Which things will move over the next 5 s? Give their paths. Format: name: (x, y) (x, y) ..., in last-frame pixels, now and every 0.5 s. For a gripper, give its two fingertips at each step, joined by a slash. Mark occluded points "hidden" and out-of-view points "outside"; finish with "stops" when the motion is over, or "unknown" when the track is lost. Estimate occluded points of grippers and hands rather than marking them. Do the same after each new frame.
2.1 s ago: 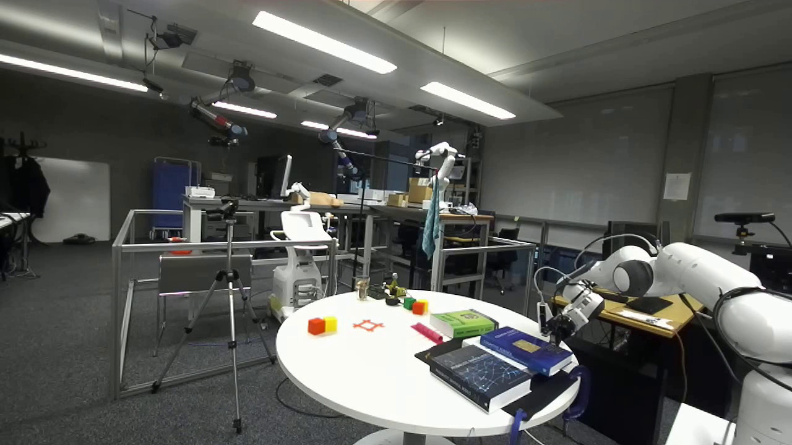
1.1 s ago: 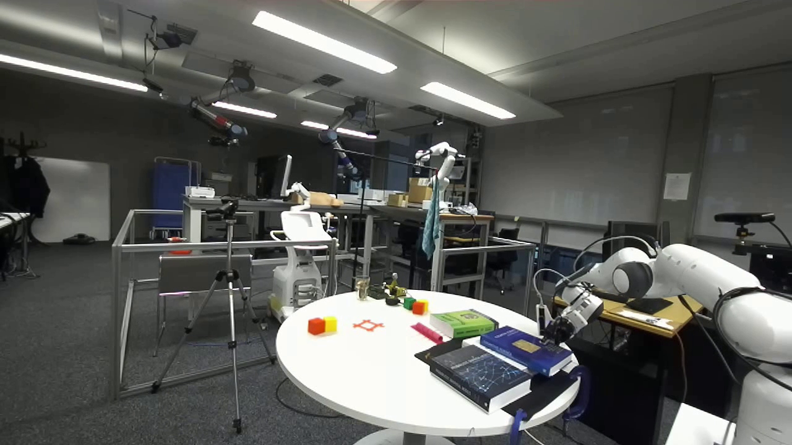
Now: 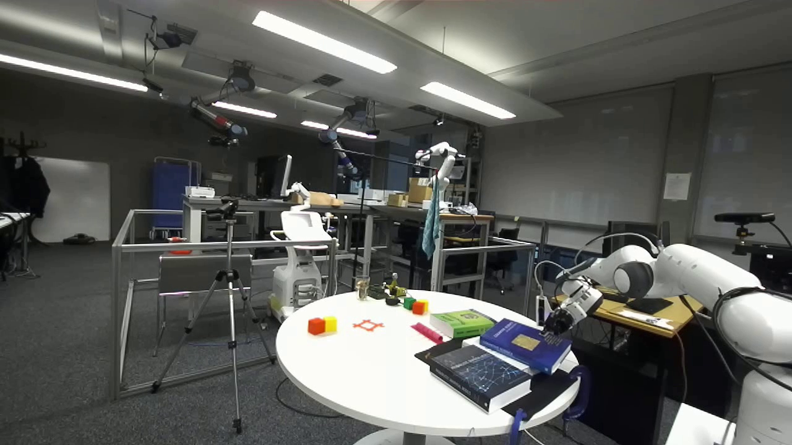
blue book: (525, 346) (523, 341) (522, 341) (516, 338) (511, 336) (506, 340) (503, 344) (496, 348) (490, 350) (486, 353) (484, 355)
gripper: (543, 338)/(543, 347) (543, 330)/(543, 339) (541, 330)/(541, 339) (536, 326)/(536, 335) (531, 322)/(530, 332) (526, 326)/(525, 336) (524, 331)/(524, 341) (519, 333)/(518, 343) (512, 340)/(511, 350) (508, 342)/(508, 353) (503, 341)/(503, 352)

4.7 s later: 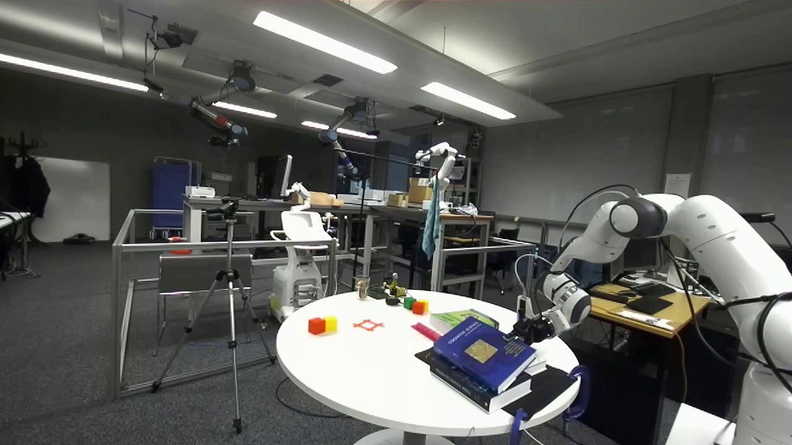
gripper: (506, 342)/(505, 352) (503, 341)/(503, 351) (504, 343)/(504, 353) (505, 344)/(505, 355) (507, 347)/(507, 358) (509, 347)/(509, 364) (514, 353)/(512, 367) (517, 358)/(516, 367) stops

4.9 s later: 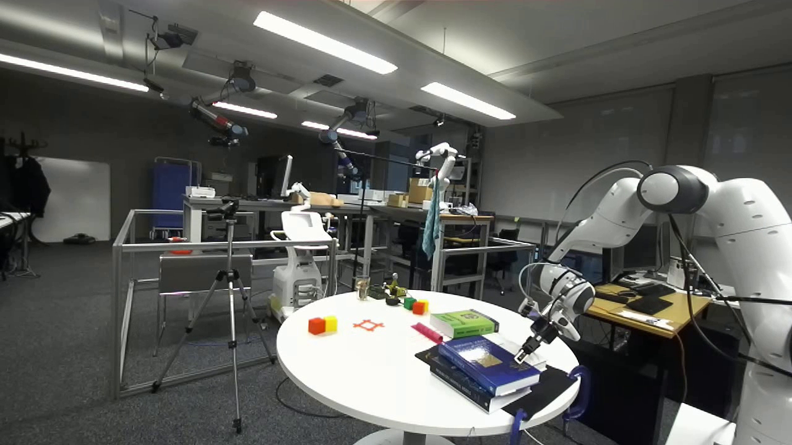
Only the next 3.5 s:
gripper: (518, 363)/(515, 364) (523, 364)/(513, 359) (527, 368)/(513, 359) (530, 369)/(515, 359) (532, 354)/(520, 341) (550, 336)/(539, 321) (560, 305)/(554, 297) (563, 272)/(563, 270)

